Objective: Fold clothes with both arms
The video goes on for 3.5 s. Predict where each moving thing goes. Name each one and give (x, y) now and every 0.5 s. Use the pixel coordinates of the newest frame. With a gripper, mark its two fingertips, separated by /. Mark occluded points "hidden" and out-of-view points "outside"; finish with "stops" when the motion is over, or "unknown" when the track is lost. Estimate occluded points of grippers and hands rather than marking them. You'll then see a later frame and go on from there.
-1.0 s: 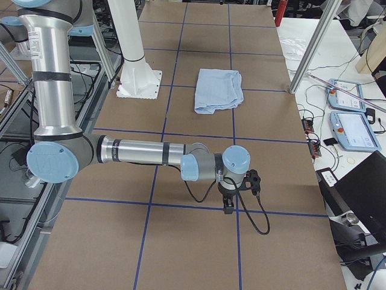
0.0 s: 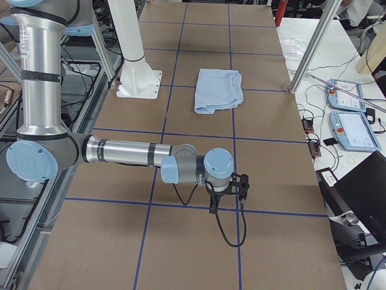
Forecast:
robot's right gripper: (218, 186)/(215, 208) (217, 178)/(214, 200) stops

